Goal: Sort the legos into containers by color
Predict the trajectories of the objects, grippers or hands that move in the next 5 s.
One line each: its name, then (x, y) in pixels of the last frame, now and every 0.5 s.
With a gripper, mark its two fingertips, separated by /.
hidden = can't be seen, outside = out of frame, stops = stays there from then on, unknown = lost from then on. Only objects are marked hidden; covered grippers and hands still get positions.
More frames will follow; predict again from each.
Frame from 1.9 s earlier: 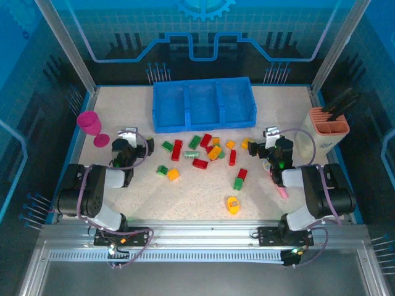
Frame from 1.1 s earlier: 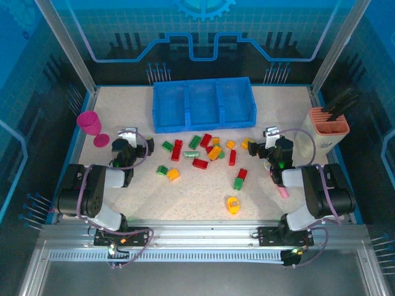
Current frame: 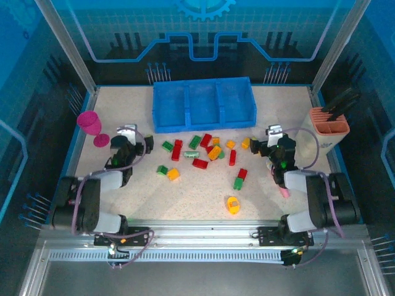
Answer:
yellow lego brick: (262, 149) (262, 149) (262, 149) (260, 147) (250, 133) (240, 119) (237, 113) (240, 115) (241, 114) hidden (241, 114)
robot's left gripper: (127, 135)/(148, 136) (118, 102)/(144, 102) (130, 98)/(156, 104) (147, 106)/(170, 118) (146, 107)/(169, 118) (145, 139)/(168, 142) (145, 169)/(165, 164) (150, 174)/(166, 168) (154, 174)/(166, 170) (156, 170)/(164, 168) (161, 113)/(170, 112)
robot's right gripper: (254, 138)/(275, 134) (250, 109)/(272, 110) (254, 132)/(269, 139) (258, 145)/(268, 151) (261, 148)/(265, 149) (239, 106)/(244, 106) (231, 110)/(237, 108) (228, 108)/(238, 105) (224, 105)/(237, 101) (227, 131)/(241, 128) (233, 168)/(248, 168)

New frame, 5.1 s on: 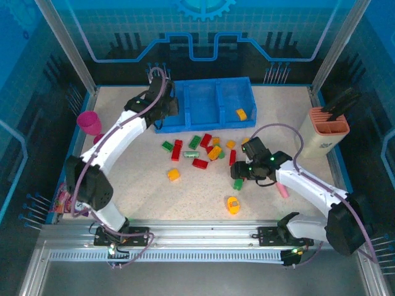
green lego brick: (238, 184) (238, 184) (238, 184) (238, 185) (239, 186) hidden hidden hidden hidden (164, 122) hidden
robot's left gripper: (164, 106)/(173, 105) (164, 105)/(172, 104) (161, 106)/(175, 106) (155, 91)/(171, 90) (138, 108)/(157, 108) (136, 141)/(154, 139) (146, 165)/(163, 162) (153, 170)/(170, 166) (158, 176)/(176, 173) (164, 175)/(180, 172) (169, 175)/(178, 174)
robot's right gripper: (235, 173)/(250, 173) (236, 178)/(251, 180) (232, 183)/(246, 184) (232, 182)/(243, 183) (233, 173)/(240, 173) (206, 120)/(213, 117) (173, 104)/(179, 100) (168, 114)/(172, 109) (167, 117)/(174, 109) (168, 104)/(176, 94) (202, 113)/(212, 105)

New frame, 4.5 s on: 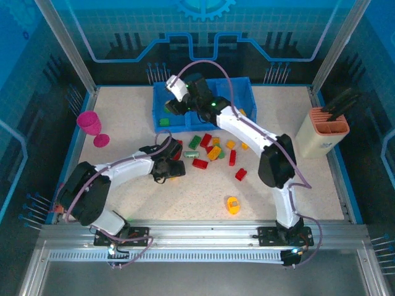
yellow lego brick: (173, 175) hidden hidden hidden hidden (230, 117) (238, 119) stops
robot's left gripper: (164, 175)/(180, 172) (169, 175)/(178, 174) (202, 116)/(212, 115) (228, 95)/(238, 96) (229, 99)/(239, 101) (228, 100)/(240, 102) (221, 88)/(235, 92) (190, 109)/(206, 113) (177, 138)/(194, 141) (183, 152)/(198, 155) (196, 152)/(211, 156)
robot's right gripper: (168, 104)/(176, 94) (200, 113)/(211, 105) (241, 138)/(253, 136) (244, 156)/(256, 157) (241, 156)/(252, 157) (241, 152)/(252, 153) (240, 145)/(250, 147) (240, 138)/(249, 140) (243, 144)/(251, 145) (245, 142)/(251, 142) (241, 114)/(247, 114)

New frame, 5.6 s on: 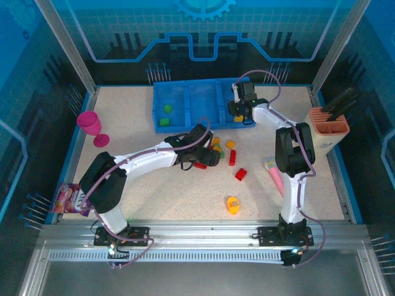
small yellow lego brick: (230, 144) (230, 144) (230, 144) (230, 144) (230, 144) hidden hidden hidden hidden (234, 112) (233, 111)
robot's left gripper: (200, 153)/(215, 158) (198, 152)/(214, 157) (195, 145)/(212, 150) (189, 139)/(207, 143) (186, 142)/(204, 146) (184, 143)/(202, 147) stops
robot's right gripper: (232, 108)/(237, 107) (230, 110)/(239, 109) (227, 122)/(238, 120) (225, 138)/(237, 137) (226, 146)/(238, 146) (229, 145)/(237, 145) (231, 141)/(238, 140) (235, 109)/(242, 109) (231, 105)/(238, 105) (228, 104)/(243, 103) (226, 104)/(245, 104)

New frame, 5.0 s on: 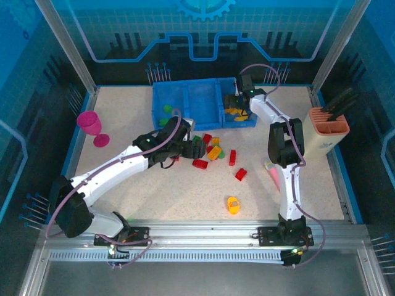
robot's left gripper: (182, 144)/(201, 147) (182, 143)/(201, 146) (185, 139)/(203, 142) (209, 124)/(226, 126) (216, 117)/(224, 118) (216, 117)/(221, 117) (215, 117)/(221, 117) (214, 116)/(226, 117) (212, 116)/(227, 117) (202, 117)/(213, 118) (204, 114)/(220, 115)

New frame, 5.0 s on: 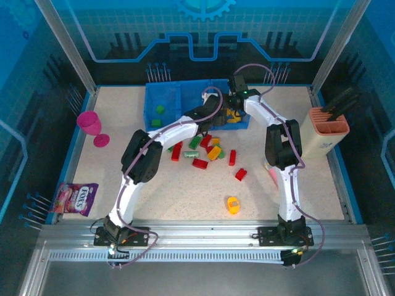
blue three-compartment bin: (196, 105) (197, 105) (197, 104) (197, 104) (197, 105) (198, 109) (200, 110) (200, 110) (200, 110) (204, 109) (208, 107)
yellow lego brick: (237, 115) hidden hidden hidden (241, 120) (239, 124) (241, 127) (241, 127) (241, 127) (244, 123) (248, 119)
green lego brick: (160, 109) (162, 106) (164, 103) (165, 102) (165, 104) (164, 106) (167, 105) (167, 105) (167, 105) (169, 106) (171, 107)
green lego brick: (156, 123) (157, 119) (158, 116) (158, 115) (157, 117) (157, 120) (159, 120) hidden hidden hidden (167, 121)
yellow lego brick: (232, 120) (232, 121) (233, 122) (235, 122) (239, 123) (238, 130) (239, 133) (239, 133) (239, 133) (243, 129) (248, 125)
small yellow lego brick: (231, 112) hidden hidden hidden (233, 117) (233, 121) (234, 123) (234, 123) (234, 123) (238, 120) (241, 116)
robot's left gripper: (204, 114)/(220, 115) (213, 118)/(218, 118) (210, 116)/(215, 116) (210, 117)/(215, 117) (205, 116)/(219, 117) (213, 115)/(217, 115) (212, 105)/(223, 106) (196, 110)/(207, 111) (168, 129)/(180, 131) (161, 135)/(173, 137) (157, 135)/(170, 137)
robot's right gripper: (219, 104)/(237, 105) (223, 106)/(241, 108) (219, 108)/(227, 111) (222, 116)/(229, 118) (225, 115)/(234, 117) (221, 108)/(224, 109) (223, 101)/(230, 102) (233, 108)/(242, 108) (248, 114)/(258, 114) (249, 111)/(254, 112) (253, 99)/(261, 100)

